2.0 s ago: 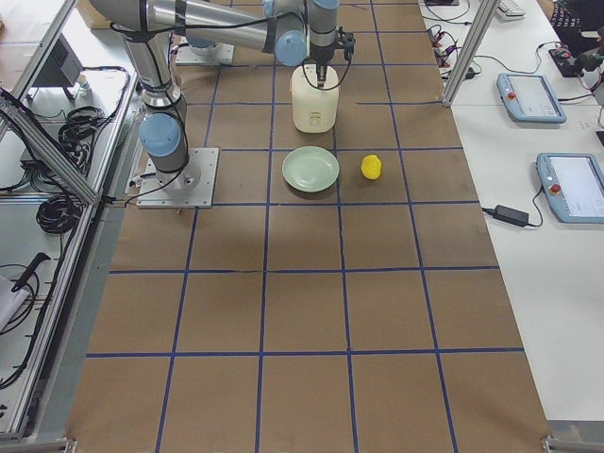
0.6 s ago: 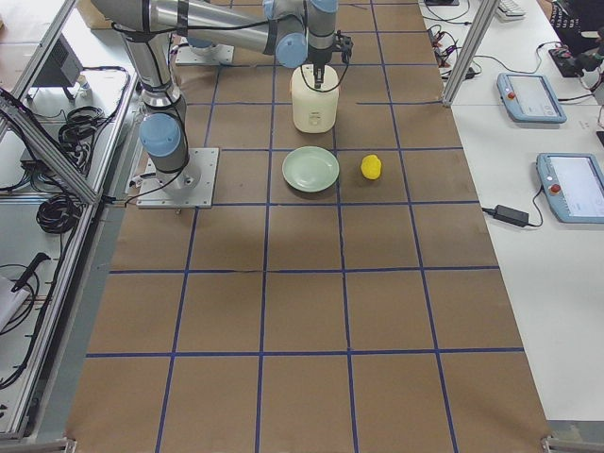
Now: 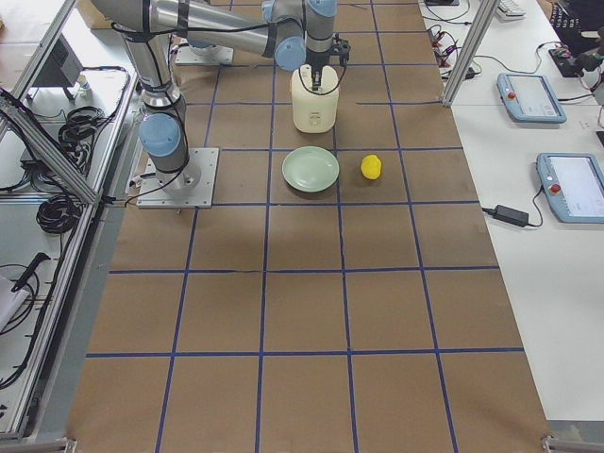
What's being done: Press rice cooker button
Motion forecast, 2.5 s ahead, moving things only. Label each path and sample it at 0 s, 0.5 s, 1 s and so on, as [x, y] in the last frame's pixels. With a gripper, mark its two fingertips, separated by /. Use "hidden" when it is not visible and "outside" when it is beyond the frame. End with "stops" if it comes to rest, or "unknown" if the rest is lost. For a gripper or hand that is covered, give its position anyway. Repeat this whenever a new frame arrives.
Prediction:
robot gripper: [314, 92]/[316, 90] [320, 86]/[321, 84] [326, 80]/[327, 78] [330, 76]/[331, 74] [325, 76]/[326, 74] [322, 76]/[323, 75]

